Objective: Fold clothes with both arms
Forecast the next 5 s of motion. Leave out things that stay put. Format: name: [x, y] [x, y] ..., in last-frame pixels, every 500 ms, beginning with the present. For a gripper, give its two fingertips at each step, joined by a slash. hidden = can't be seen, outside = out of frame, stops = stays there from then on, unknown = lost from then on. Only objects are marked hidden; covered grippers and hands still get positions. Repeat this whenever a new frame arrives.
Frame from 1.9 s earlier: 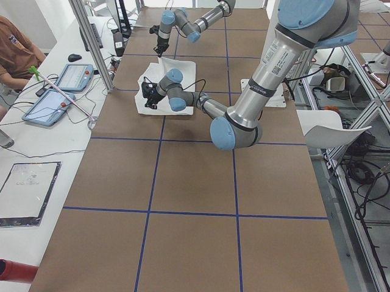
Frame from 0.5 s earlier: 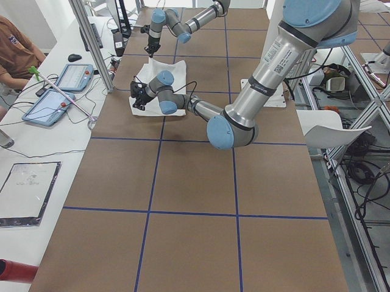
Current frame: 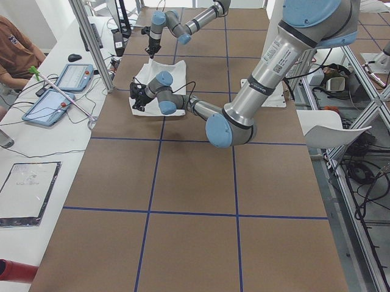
white cloth: [159, 89] [159, 89] [159, 89] [159, 89] [160, 89] [160, 89] [160, 89] [160, 89] [160, 89] [170, 84] [184, 78]
robot's left gripper: [134, 108]/[134, 108] [133, 109]/[133, 109] [133, 111]/[133, 111] [133, 113]/[133, 113] [133, 115]/[133, 111] [131, 114]/[131, 108] [132, 114]/[131, 108] [132, 114]/[132, 108] [132, 115]/[132, 109] [132, 114]/[133, 108] [138, 108]/[138, 101]
robot's right gripper: [152, 59]/[152, 59] [152, 58]/[152, 58] [152, 59]/[152, 59] [148, 59]/[154, 57] [151, 58]/[158, 56] [170, 61]/[176, 59] [177, 62]/[184, 59] [179, 64]/[185, 62] [182, 65]/[183, 64] [187, 62]/[187, 62] [216, 54]/[216, 54]

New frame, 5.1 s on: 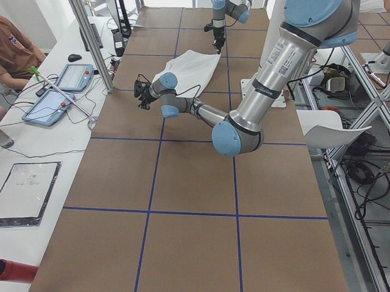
white cloth: [185, 77] [201, 74] [202, 75] [202, 75] [202, 75] [202, 75] [202, 75] [199, 77] [192, 82] [184, 86] [175, 89]
robot's left gripper: [140, 106]/[140, 100] [158, 94]/[158, 87] [182, 92]/[180, 85] [195, 97]/[193, 90] [201, 101]/[198, 94] [199, 101]/[197, 94] [198, 100]/[196, 94] [194, 100]/[194, 98] [174, 103]/[174, 103] [145, 104]/[145, 104] [136, 103]/[136, 103]
robot's right gripper: [219, 54]/[219, 54] [239, 60]/[240, 59] [232, 59]/[237, 56] [207, 54]/[216, 51] [198, 53]/[207, 50] [199, 54]/[207, 51] [199, 55]/[207, 52] [199, 56]/[207, 53] [199, 56]/[207, 53] [196, 57]/[205, 54] [196, 61]/[204, 58]

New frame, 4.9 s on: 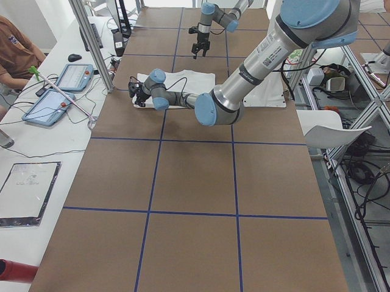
robot's left gripper: [136, 104]/[136, 103] [134, 103]/[134, 103] [135, 105]/[135, 99] [135, 105]/[135, 99] [136, 105]/[135, 100] [137, 108]/[136, 102] [138, 109]/[138, 103] [164, 102]/[163, 96] [199, 103]/[197, 97] [215, 106]/[213, 100] [217, 104]/[215, 98]
robot's right gripper: [195, 60]/[203, 57] [200, 65]/[207, 62] [206, 71]/[214, 68] [209, 74]/[216, 71] [209, 77]/[216, 73] [210, 77]/[213, 75] [211, 75]/[211, 75] [213, 74]/[213, 74] stops

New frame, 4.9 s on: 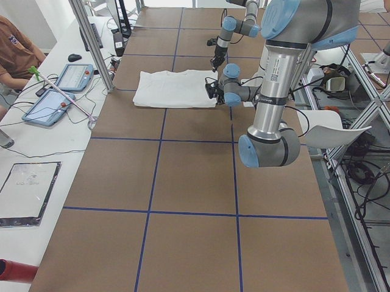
robot's left gripper: [217, 104]/[215, 98] [216, 107]/[214, 101] [215, 107]/[214, 105] [216, 102]/[216, 102] [228, 93]/[228, 93] [218, 85]/[218, 85] [189, 91]/[189, 91] [171, 95]/[171, 94] [162, 95]/[162, 95] [151, 102]/[151, 97] [146, 108]/[146, 103]
robot's right gripper: [214, 72]/[214, 72] [214, 72]/[214, 72] [214, 72]/[214, 72] [214, 72]/[214, 72] [223, 66]/[223, 65] [218, 59]/[218, 59] [194, 64]/[195, 64] [177, 65]/[177, 65] [168, 68]/[168, 68] [158, 66]/[162, 65] [154, 57]/[162, 52]

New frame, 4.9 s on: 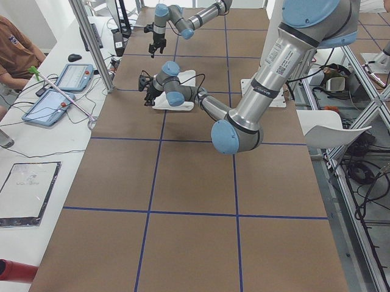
robot's left gripper: [146, 106]/[146, 101] [144, 125]/[146, 120] [131, 153]/[135, 147] [139, 177]/[144, 169] [138, 180]/[144, 170] [137, 186]/[142, 175] [140, 194]/[149, 175] [139, 192]/[149, 174] [141, 193]/[151, 174] stops
robot's right gripper: [154, 58]/[161, 55] [163, 43]/[168, 38] [172, 20]/[175, 15] [180, 12]/[182, 7] stops

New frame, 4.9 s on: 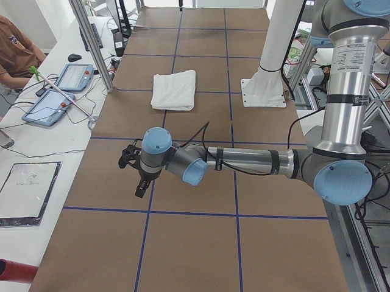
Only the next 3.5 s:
robot's left gripper: [141, 194]/[151, 175] [145, 195]/[154, 176] [146, 192]/[155, 173] [145, 196]/[154, 177] [151, 197]/[160, 177] [153, 195]/[161, 175] [151, 189]/[160, 170] [150, 187]/[159, 168]

